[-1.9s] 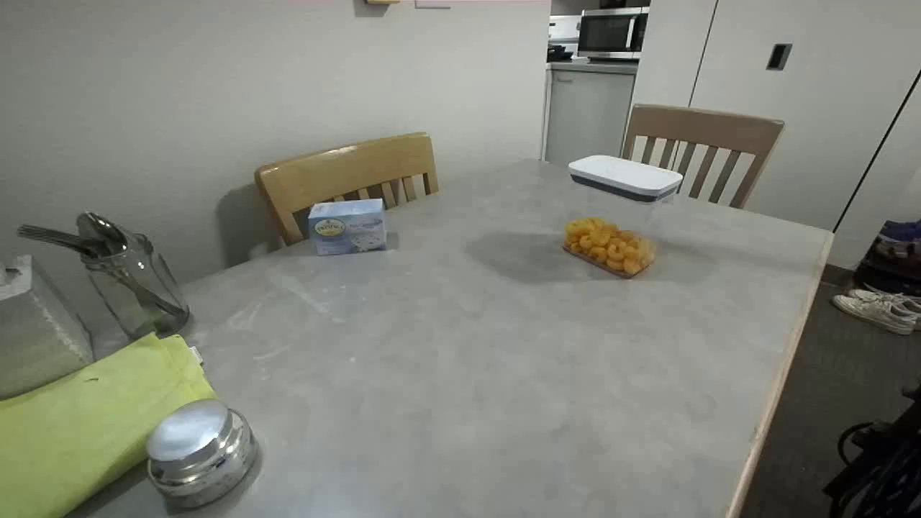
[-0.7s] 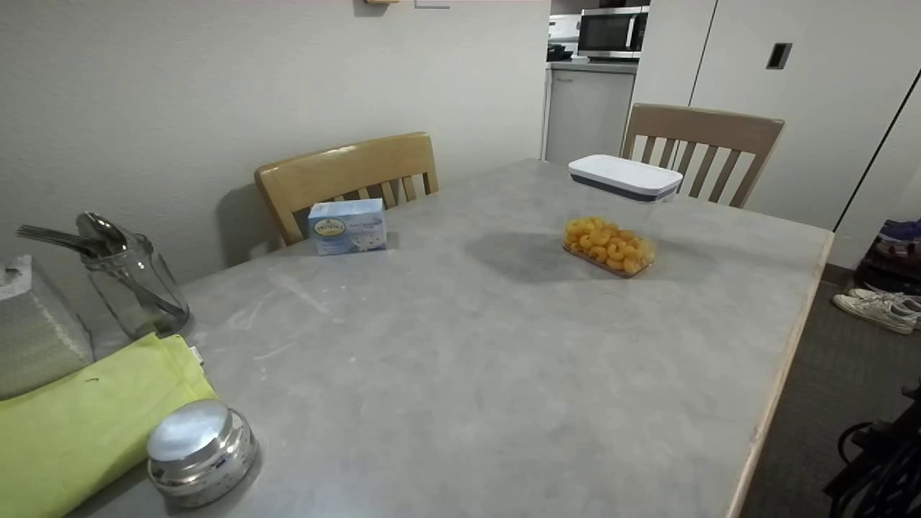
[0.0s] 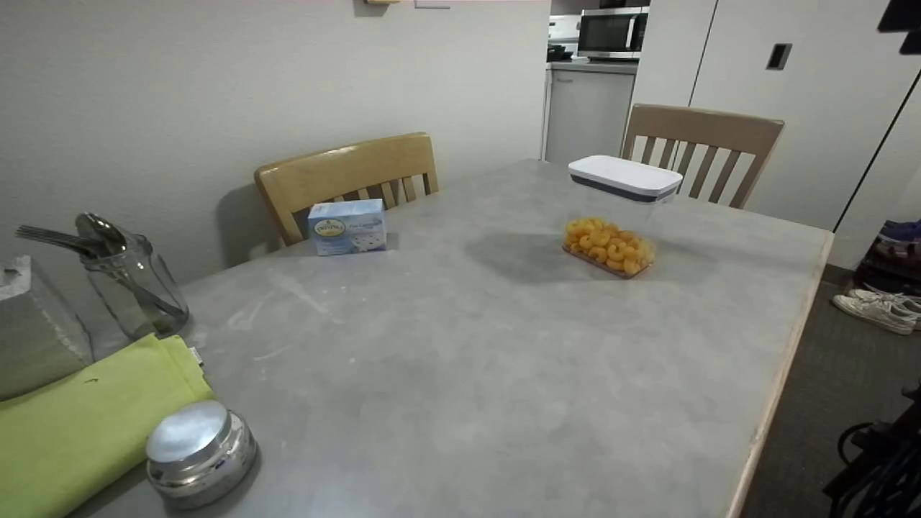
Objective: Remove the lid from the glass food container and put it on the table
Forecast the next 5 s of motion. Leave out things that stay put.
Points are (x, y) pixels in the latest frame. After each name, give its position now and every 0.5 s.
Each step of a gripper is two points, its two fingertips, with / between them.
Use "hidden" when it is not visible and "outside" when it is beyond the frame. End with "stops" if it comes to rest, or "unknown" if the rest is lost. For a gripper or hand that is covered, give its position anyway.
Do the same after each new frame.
gripper: (911, 52)/(896, 32) (887, 57)/(867, 40) (774, 72)/(751, 70) (706, 102)/(685, 105) (702, 103)/(680, 106) (678, 119)/(655, 126) (638, 129)/(620, 136) (629, 142)/(624, 143) (629, 156)/(629, 156) (639, 174)/(639, 174) (639, 174)/(639, 174)

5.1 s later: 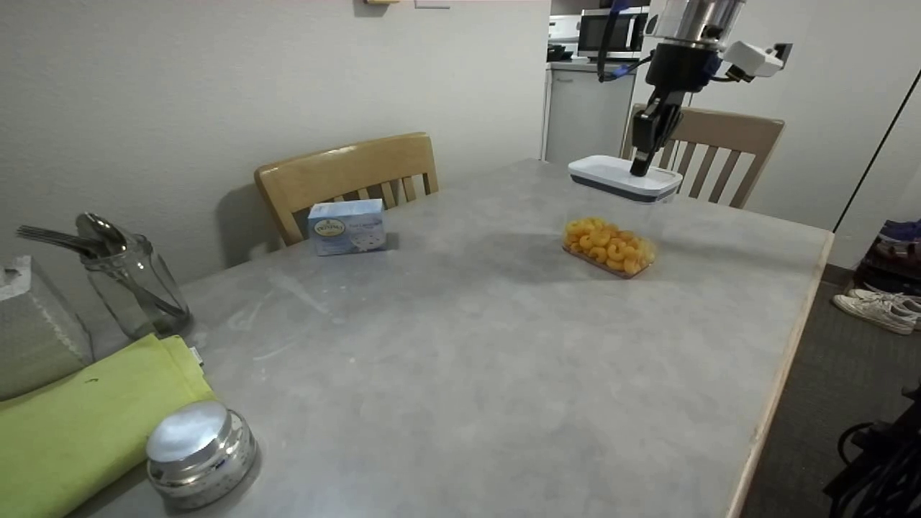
gripper: (639, 174)/(638, 174) (626, 174)/(626, 174) (625, 173)/(625, 173) (617, 163)/(615, 164) (610, 138)/(599, 144) (627, 147)/(609, 157) (625, 158)/(608, 169) (616, 149)/(601, 164) (618, 153)/(602, 168) (612, 156)/(597, 169) (609, 157)/(597, 166)

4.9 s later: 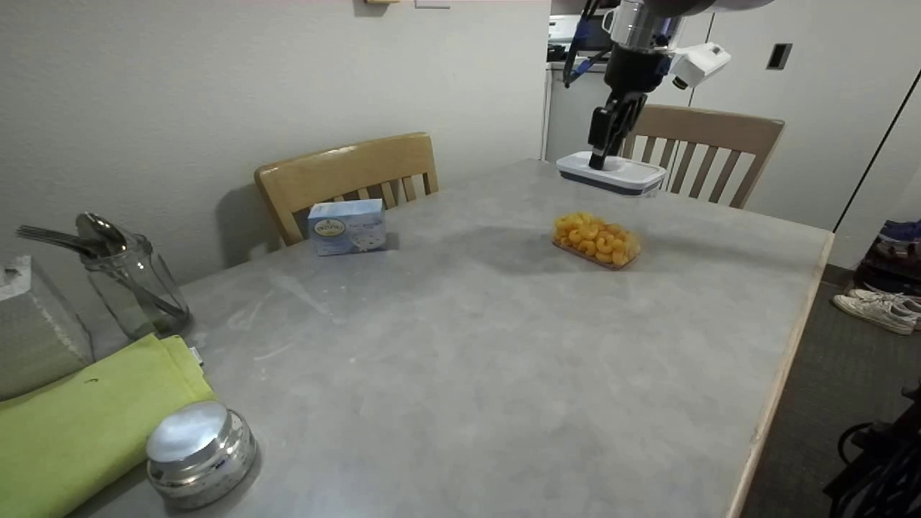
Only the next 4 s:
white rectangular lid: (610, 173) (604, 130) (586, 109) (563, 159) (549, 217) (544, 261) (543, 276) stops
gripper: (609, 157)/(597, 167) (605, 123)/(592, 131) (586, 89)/(572, 95) (557, 140)/(543, 146) (549, 200)/(535, 212) (544, 244)/(529, 256) (544, 254)/(528, 267) (543, 213)/(514, 232) (572, 143)/(542, 154)

